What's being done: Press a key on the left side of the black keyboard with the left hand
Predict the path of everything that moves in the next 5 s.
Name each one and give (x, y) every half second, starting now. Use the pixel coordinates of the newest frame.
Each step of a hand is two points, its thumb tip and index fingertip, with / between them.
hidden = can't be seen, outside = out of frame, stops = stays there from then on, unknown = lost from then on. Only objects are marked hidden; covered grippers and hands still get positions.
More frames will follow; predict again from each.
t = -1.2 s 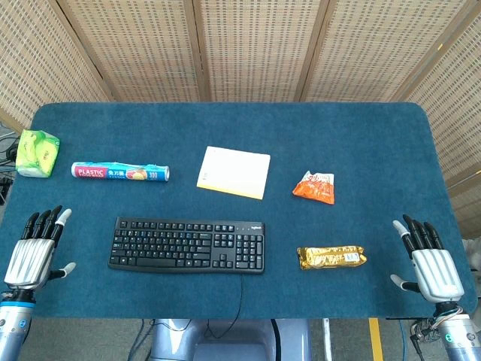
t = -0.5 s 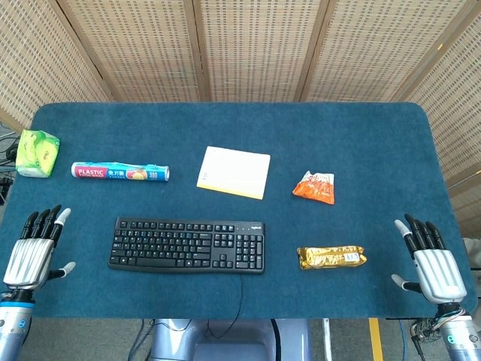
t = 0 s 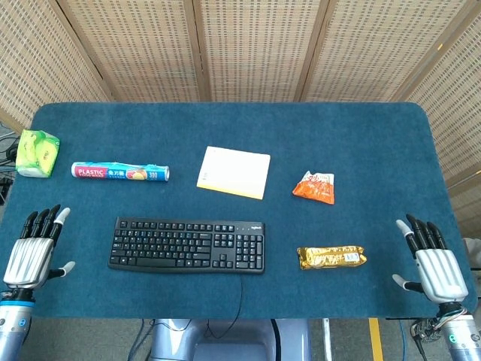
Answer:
left robot hand: (73, 263)/(68, 209) (75, 262)/(70, 208) (78, 253)/(75, 204) (89, 233)/(99, 198) (107, 236)/(121, 207) (118, 242)/(133, 218) (125, 246)/(139, 224) (129, 246)/(142, 224) (131, 246)/(144, 225) (132, 246)/(145, 225) (133, 244)/(146, 221)

